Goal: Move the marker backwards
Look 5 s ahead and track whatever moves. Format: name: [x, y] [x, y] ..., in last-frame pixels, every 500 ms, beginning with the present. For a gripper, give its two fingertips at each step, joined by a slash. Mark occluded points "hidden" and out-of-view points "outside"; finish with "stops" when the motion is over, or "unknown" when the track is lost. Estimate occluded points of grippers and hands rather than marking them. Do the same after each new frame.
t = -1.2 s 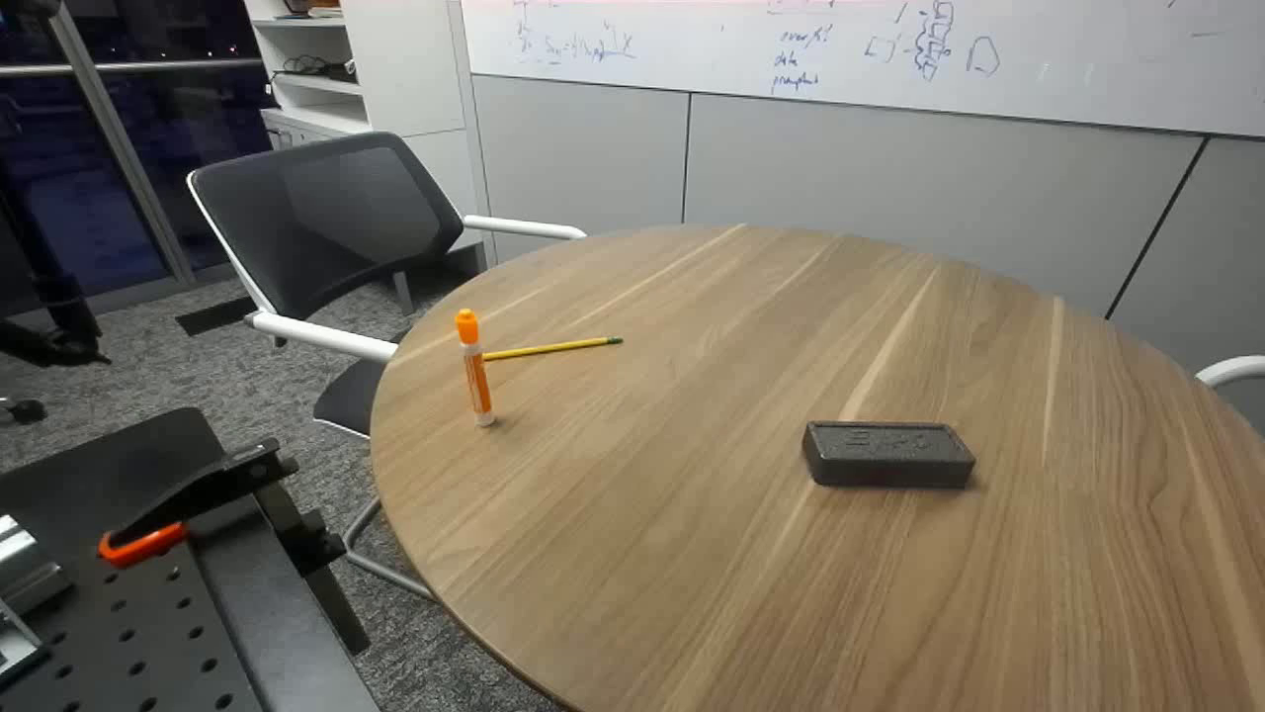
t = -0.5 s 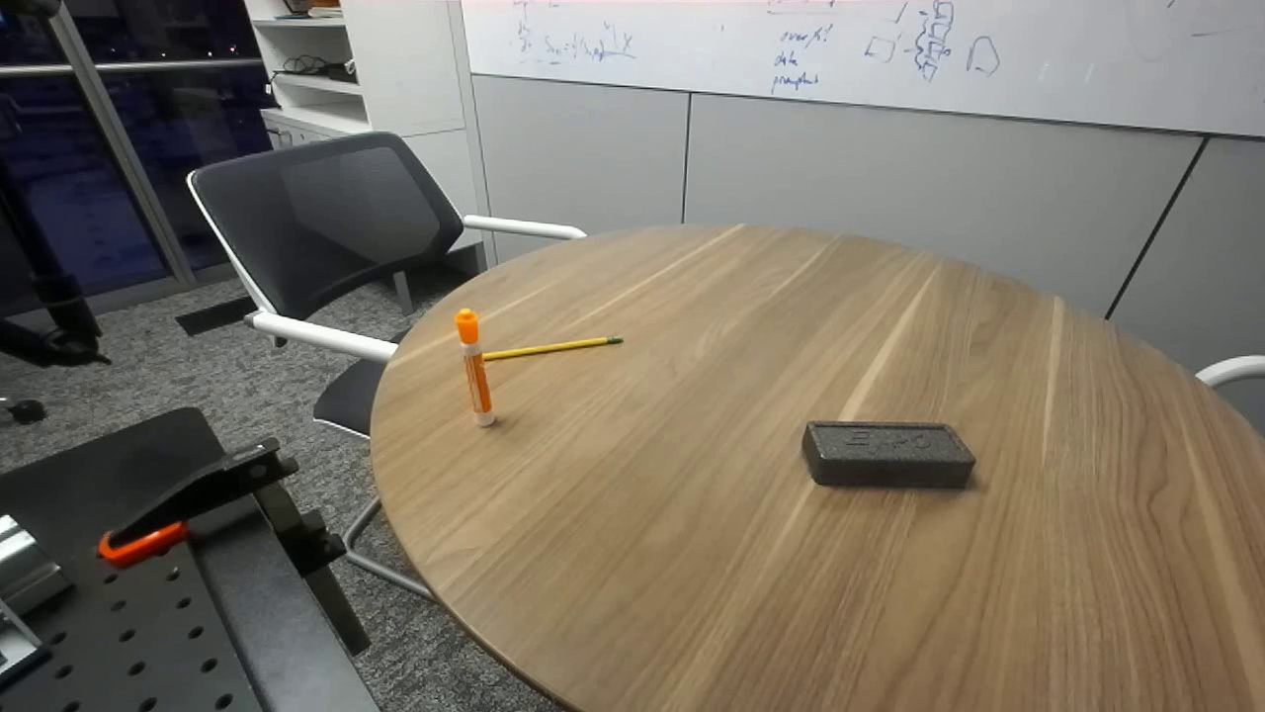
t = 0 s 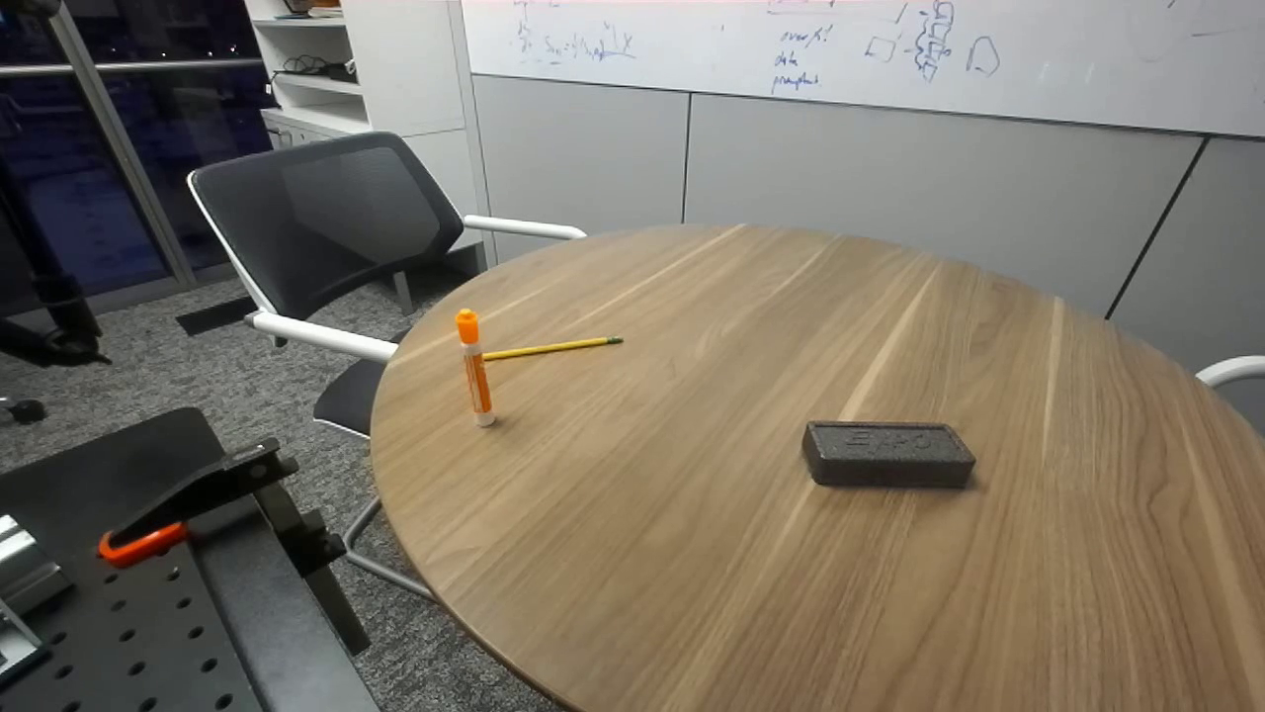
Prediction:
orange marker: [474, 368] [474, 368] [474, 368] [474, 368] [474, 368] [521, 313] [576, 250] [717, 254] [743, 302] [758, 325] [765, 322]
gripper: outside [456, 47]/[379, 67] [452, 275]/[403, 249] [495, 349]/[455, 315] [499, 376]/[477, 355] [494, 352]/[486, 345] [568, 254]/[562, 247] [732, 250]/[725, 242] [751, 313]/[746, 305] [766, 327]/[762, 319] [773, 325]/[760, 303]

